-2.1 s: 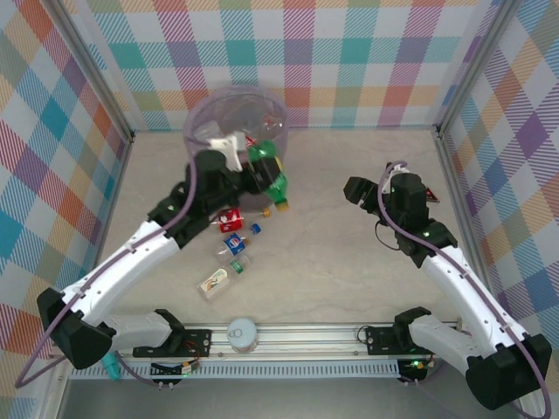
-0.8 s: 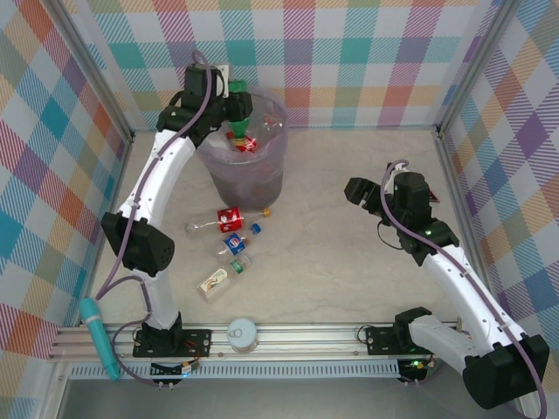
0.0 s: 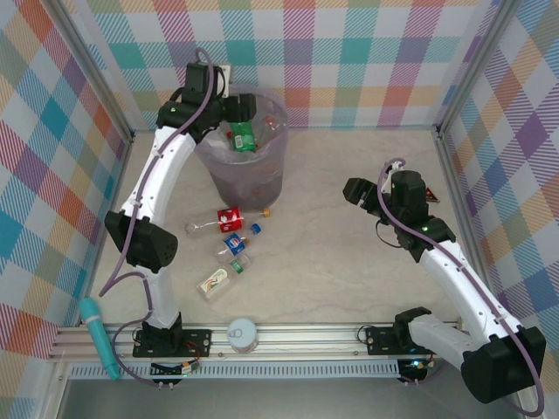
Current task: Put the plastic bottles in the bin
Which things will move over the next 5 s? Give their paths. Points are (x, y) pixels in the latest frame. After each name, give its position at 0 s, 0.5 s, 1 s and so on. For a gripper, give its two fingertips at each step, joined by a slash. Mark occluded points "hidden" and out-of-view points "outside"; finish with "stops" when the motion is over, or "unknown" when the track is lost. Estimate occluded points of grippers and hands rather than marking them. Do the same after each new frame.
clear bottle with cream label: (220, 278) (220, 278) (220, 278) (221, 278) (226, 276) (229, 259) (223, 187) (218, 114) (220, 94) (225, 108) (228, 121)
clear bottle with blue label: (235, 244) (235, 244) (235, 244) (235, 244) (235, 242) (234, 240) (234, 240) (234, 240) (234, 240) (236, 244) (239, 256)
robot's left gripper: (223, 104)/(250, 104) (169, 180)/(198, 180) (198, 270)/(226, 267) (207, 276)/(236, 278) (216, 277)/(235, 279) (229, 261)/(246, 264) (235, 196)/(254, 201) (203, 87)/(224, 88) (215, 90)/(233, 91) (221, 106)/(237, 107) (224, 118)/(239, 121)
robot's right gripper: (349, 184)/(369, 193) (350, 184)/(371, 192) (350, 184)/(371, 193) (350, 184)/(372, 193) (351, 184)/(373, 193) (353, 182)/(375, 192) (357, 182)/(378, 191) (363, 185)/(384, 194) (365, 188)/(387, 198) (363, 188)/(385, 198) (360, 187)/(382, 197)

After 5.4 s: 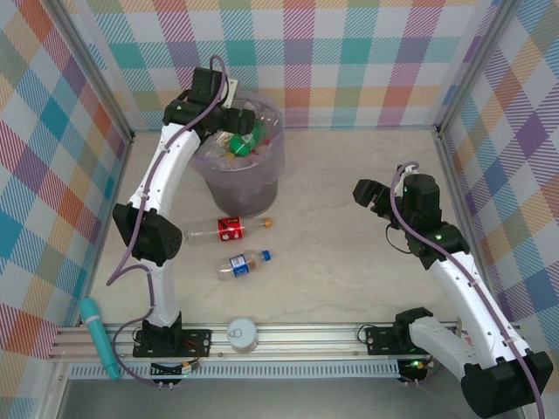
clear bottle with blue label: (242, 264) (242, 267) (242, 269) (243, 270) (244, 272) (246, 264) (250, 250) (254, 238) (257, 226) (247, 182) (227, 112)
robot's left gripper: (218, 114)/(248, 120) (198, 122)/(235, 134) (238, 238)/(263, 259) (241, 254)/(264, 274) (243, 262)/(262, 278) (246, 255)/(260, 267) (253, 236)/(268, 247) (258, 219)/(274, 230) (259, 212)/(276, 222) (262, 184)/(280, 192) (225, 87)/(248, 90)

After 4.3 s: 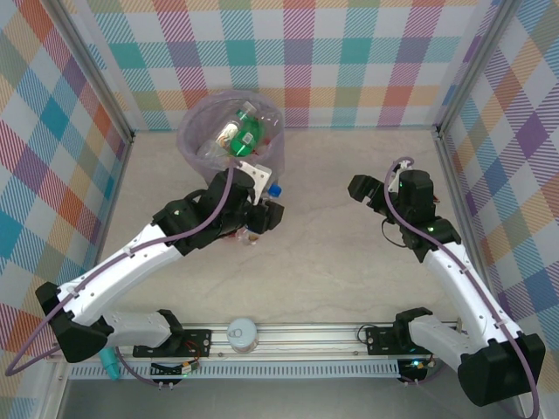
clear bottle with blue label: (259, 216) (230, 129) (229, 105) (231, 110) (231, 120) stops
clear bottle with red label: (225, 227) (225, 227) (225, 227) (225, 227) (225, 227) (225, 227) (225, 227) (225, 227) (225, 227) (225, 227) (214, 232)
robot's left gripper: (261, 200)/(279, 208) (228, 114)/(251, 118) (219, 87)/(240, 90) (228, 92)/(246, 95) (227, 101)/(250, 106) (218, 103)/(250, 112) (202, 100)/(238, 109) (166, 164)/(199, 158) (188, 244)/(205, 220) (203, 242)/(210, 215) (198, 236)/(202, 220)
robot's right gripper: (354, 182)/(378, 193) (359, 182)/(383, 193) (359, 187)/(381, 198) (356, 187)/(378, 199) (353, 186)/(376, 197) (349, 181)/(370, 191) (346, 177)/(366, 187) (339, 178)/(358, 188) (346, 178)/(367, 188) (350, 180)/(373, 189) (352, 180)/(375, 189)

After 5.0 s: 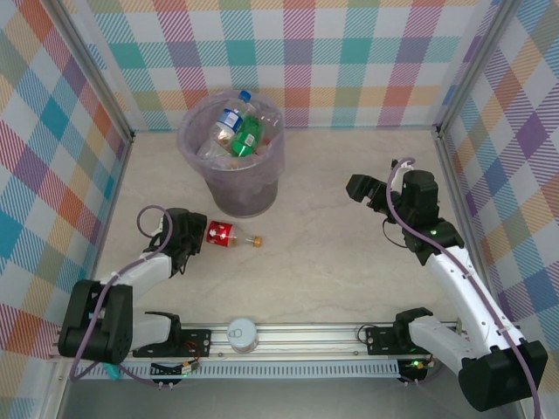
clear bottle with red label: (214, 232) (172, 196) (139, 121) (178, 95) (190, 100) (191, 103) (193, 104) (194, 105) (197, 106) (206, 110) (220, 118)
robot's left gripper: (199, 236)/(202, 220) (149, 194)/(158, 180) (100, 119)/(118, 110) (171, 74)/(188, 74) (177, 84)/(194, 86) (179, 85)/(196, 87) (184, 86)/(199, 88) (188, 88)/(203, 91) (195, 89)/(209, 93) (198, 89)/(213, 94) (220, 101)/(234, 109)
robot's right gripper: (352, 180)/(375, 189) (352, 181)/(376, 190) (348, 181)/(371, 190) (330, 175)/(345, 184) stops

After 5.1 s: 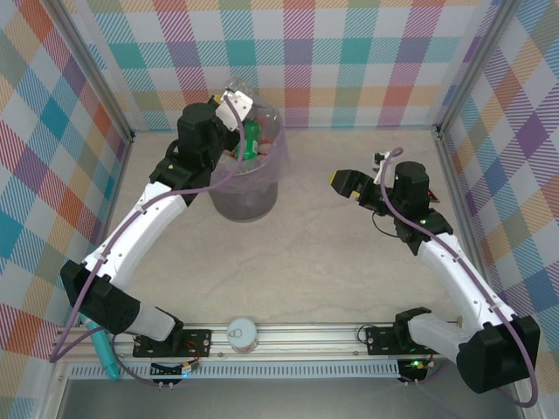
clear bottle with red label: (223, 120) (225, 125) (223, 126) (225, 128) (228, 132) (232, 134) (240, 141) (245, 144) (254, 158) (281, 175) (287, 165)
robot's left gripper: (224, 102)/(238, 112) (216, 104)/(246, 123) (209, 99)/(242, 116) (225, 106)/(248, 121) (244, 117)/(262, 134) (249, 119)/(266, 134) (261, 125)/(273, 143) (269, 129)/(281, 149) (280, 164)/(288, 188) (299, 174)/(305, 200) (312, 168)/(312, 191)
robot's right gripper: (331, 177)/(348, 185) (332, 177)/(348, 185) (331, 177)/(348, 186) (331, 177)/(348, 186) (331, 177)/(348, 186) (332, 177)/(348, 185) (331, 177)/(348, 185) (334, 163)/(353, 170) (318, 109)/(331, 119) (267, 141)/(278, 155) (273, 145)/(283, 159)

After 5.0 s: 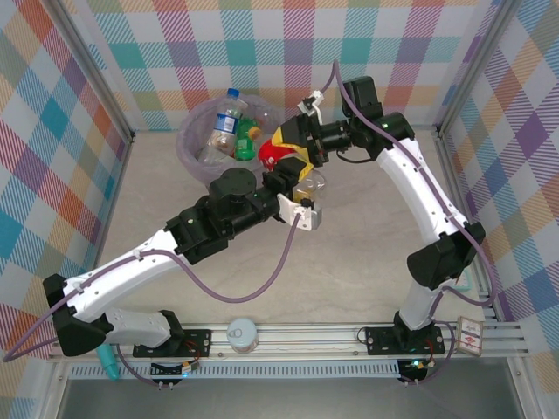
green plastic bottle: (247, 140) (247, 140) (247, 140) (247, 140) (247, 140) (247, 140) (247, 140) (246, 134) (243, 136) (243, 136) (262, 132)
clear bottle with blue label: (226, 124) (226, 124) (226, 124) (226, 124) (226, 124) (226, 124) (226, 124) (218, 125) (218, 127) (218, 127) (234, 138)
clear bottle with red label: (287, 165) (296, 161) (300, 152) (300, 138) (278, 151) (244, 131) (193, 95) (192, 112) (194, 116) (196, 119) (204, 125)
robot's left gripper: (312, 168)/(312, 191) (321, 165)/(321, 186) (295, 144)/(313, 181) (209, 98)/(237, 95) (258, 115)/(271, 104) (249, 104)/(254, 100) (164, 44)/(175, 40) (177, 69)/(189, 68) (182, 76)/(194, 75) (184, 77)/(196, 76) (195, 92)/(221, 93)
robot's right gripper: (273, 145)/(283, 159) (283, 150)/(287, 157) (294, 126)/(298, 131) (289, 132)/(295, 127) (265, 152)/(272, 139) (256, 151)/(271, 127) (303, 146)/(333, 123) (318, 164)/(348, 149) (320, 163)/(350, 149) stops

